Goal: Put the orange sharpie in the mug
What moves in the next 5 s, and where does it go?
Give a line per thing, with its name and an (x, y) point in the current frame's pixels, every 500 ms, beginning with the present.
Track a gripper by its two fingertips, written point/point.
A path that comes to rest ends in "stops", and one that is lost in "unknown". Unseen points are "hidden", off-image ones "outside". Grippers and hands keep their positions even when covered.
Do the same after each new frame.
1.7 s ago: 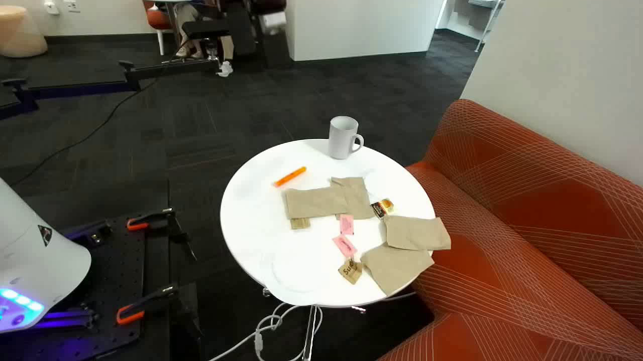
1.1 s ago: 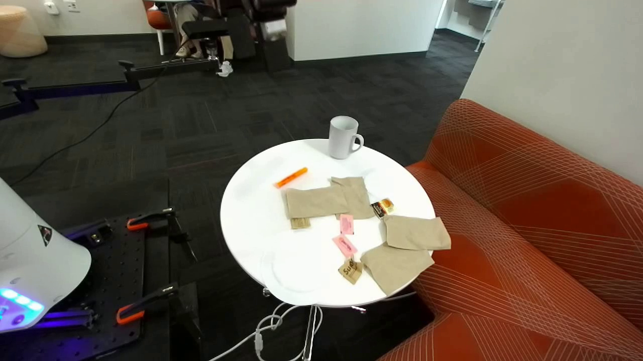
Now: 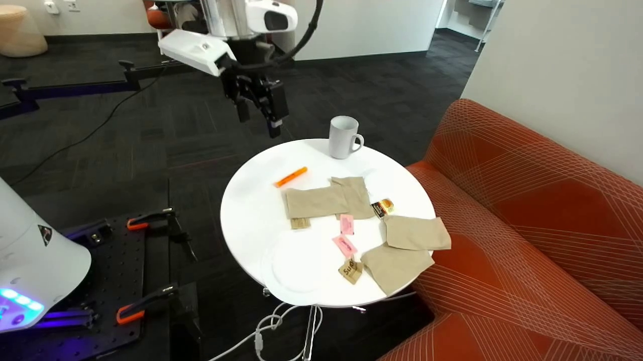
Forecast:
orange sharpie: (290, 176) (290, 176) (290, 176) (290, 176) (290, 176) (290, 176) (292, 175) (294, 173) (297, 169) (305, 148) (313, 126)
gripper: (276, 135)/(248, 121) (280, 149)/(256, 136) (287, 160)/(266, 146) (294, 168)/(273, 155) (300, 175)/(279, 163) (305, 178)/(285, 166) (303, 178)/(288, 169) (299, 175)/(295, 172) (306, 166)/(302, 163) (319, 131)/(314, 129) (329, 110)/(323, 109)

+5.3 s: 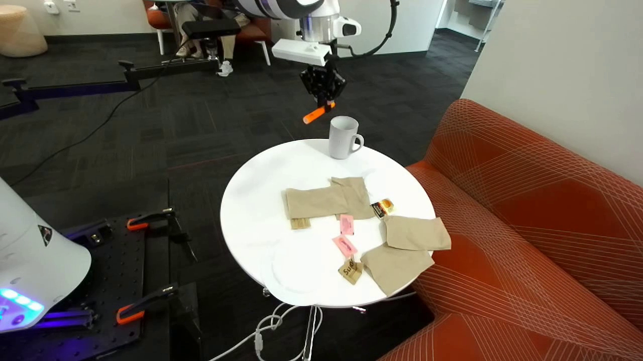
orange sharpie: (318, 112) (312, 112) (311, 109) (322, 103) (324, 97) hidden hidden hidden hidden hidden hidden
gripper: (329, 111)/(323, 109) (321, 110)/(316, 109) (319, 105)/(314, 103) (330, 98)/(324, 95) (332, 88)/(326, 86) (340, 73)/(334, 70) (348, 74)/(342, 73) (354, 80)/(348, 80) (358, 90)/(352, 90) (355, 98)/(350, 98) (353, 104)/(347, 104)

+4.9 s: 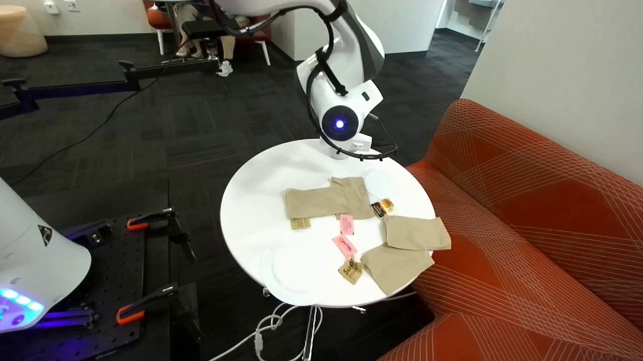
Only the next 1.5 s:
gripper: (353, 104)/(347, 103) (352, 110)/(342, 108) (360, 111)/(335, 108) (361, 110)/(334, 106)

